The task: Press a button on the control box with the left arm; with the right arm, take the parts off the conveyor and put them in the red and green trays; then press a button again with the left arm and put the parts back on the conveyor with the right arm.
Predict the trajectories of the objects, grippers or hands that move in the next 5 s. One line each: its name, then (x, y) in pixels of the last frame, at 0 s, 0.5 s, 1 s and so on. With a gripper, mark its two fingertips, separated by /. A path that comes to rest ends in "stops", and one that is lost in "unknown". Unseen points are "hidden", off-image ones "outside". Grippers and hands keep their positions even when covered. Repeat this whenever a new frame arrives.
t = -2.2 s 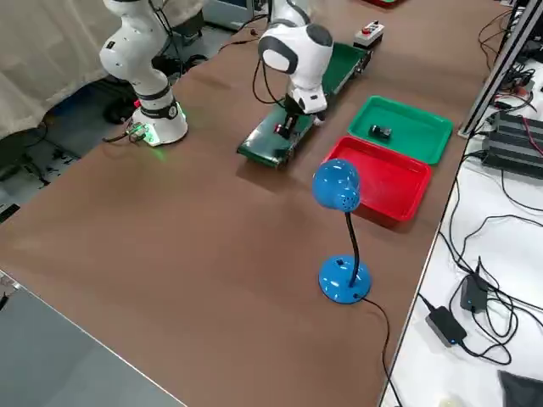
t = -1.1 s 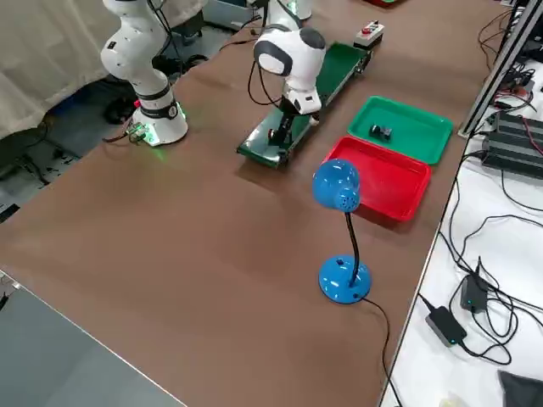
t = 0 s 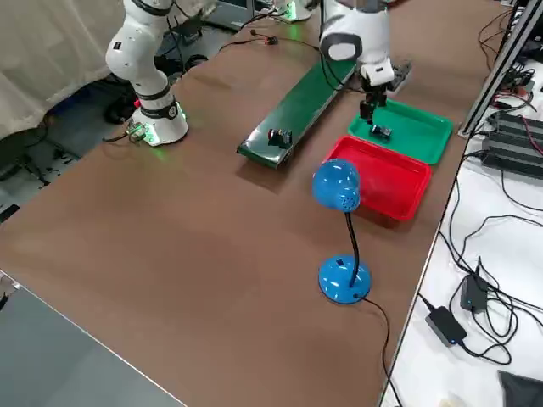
black push-button part with green cap: (380, 132) (380, 132) (380, 132) (380, 132) (381, 131) (381, 131) (380, 130) (379, 130) (375, 126) (365, 105) (355, 85)
robot's right gripper: (370, 123)/(382, 106) (376, 125)/(387, 108) (380, 130)/(389, 113) (381, 134)/(389, 118) (384, 135)/(391, 122) (386, 136)/(392, 124) (388, 135)/(392, 127) (388, 134)/(391, 127) (380, 135)/(384, 128) (375, 118)/(380, 111) (358, 87)/(363, 82)

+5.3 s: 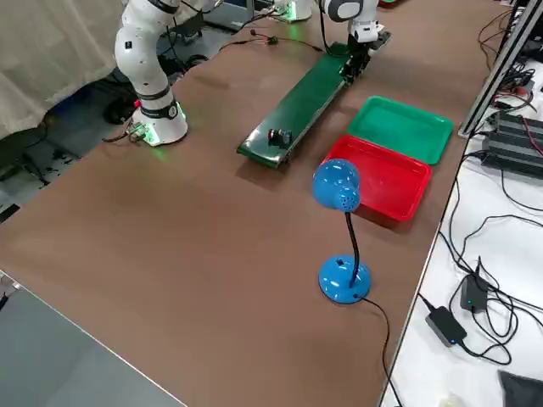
black push-button part with green cap: (349, 73) (344, 56) (341, 53) (339, 59) (337, 66) (336, 69) stops
robot's right gripper: (351, 81)/(355, 76) (347, 65)/(352, 60) (344, 57)/(349, 52) (341, 66)/(346, 61) (341, 74)/(345, 69) (340, 75)/(346, 69) (346, 74)/(355, 63) (377, 70)/(389, 58) (381, 79)/(392, 66) (351, 49)/(368, 34) (334, 45)/(350, 28)

